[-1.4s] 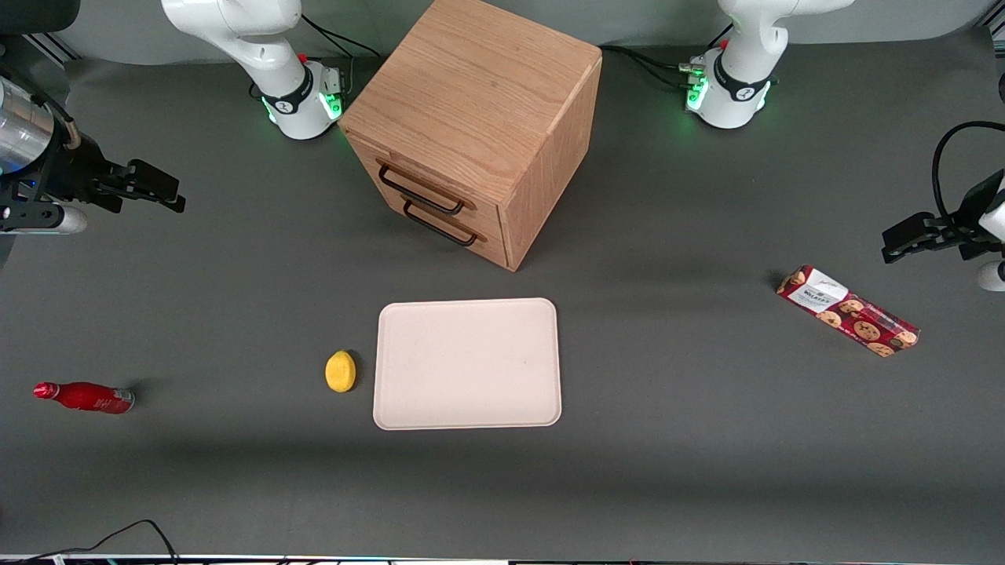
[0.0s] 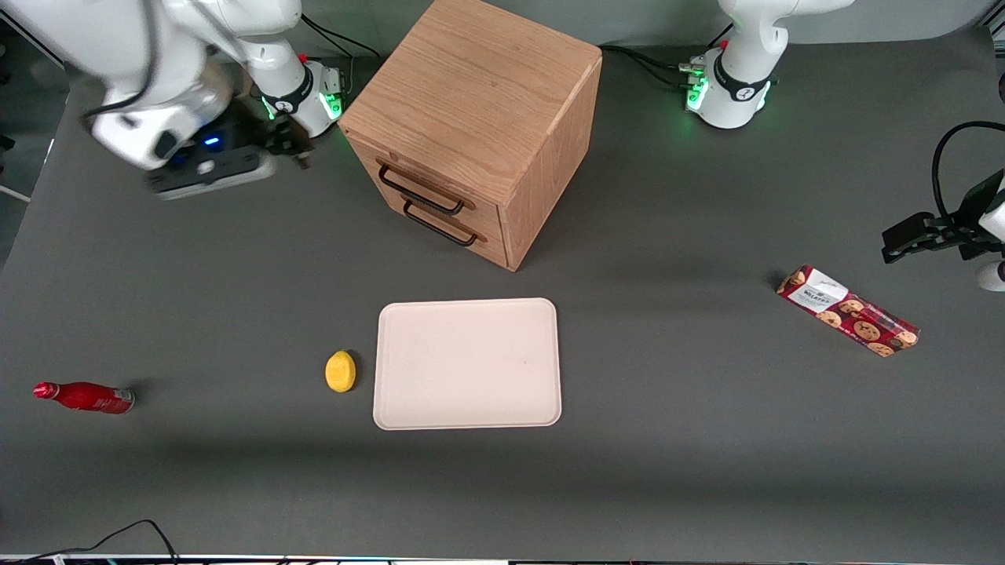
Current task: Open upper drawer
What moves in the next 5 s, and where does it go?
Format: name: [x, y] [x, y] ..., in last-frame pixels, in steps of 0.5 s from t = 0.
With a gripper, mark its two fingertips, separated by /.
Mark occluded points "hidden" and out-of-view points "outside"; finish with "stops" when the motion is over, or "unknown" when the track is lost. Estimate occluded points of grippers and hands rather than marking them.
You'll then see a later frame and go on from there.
wooden upper drawer with black handle: [465, 129] [465, 129] [465, 129] [465, 129] [465, 129] [465, 129] [460, 135] [446, 156] [425, 187] [404, 217] [388, 240]
gripper: [241, 179]/[302, 165] [311, 168]/[366, 146] [365, 184]/[400, 140] [371, 212]/[401, 167] [388, 229]/[418, 189] [393, 232]/[422, 195] [396, 238]/[425, 201] [380, 265]/[411, 230] [351, 298]/[383, 262] [309, 337]/[340, 299] [268, 340]/[304, 297]

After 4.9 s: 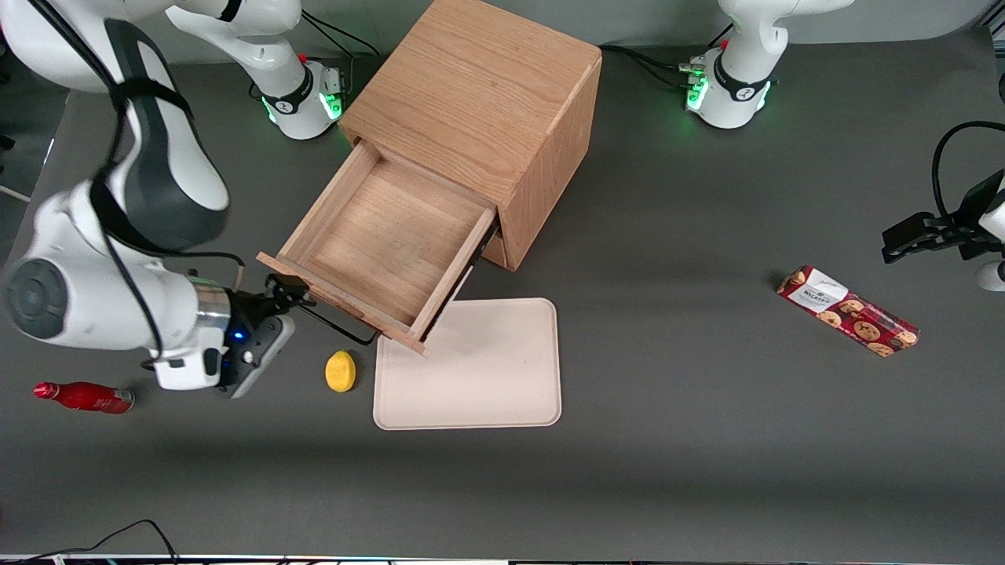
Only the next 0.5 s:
gripper: [278, 346]/[311, 303] [194, 238]/[254, 220]

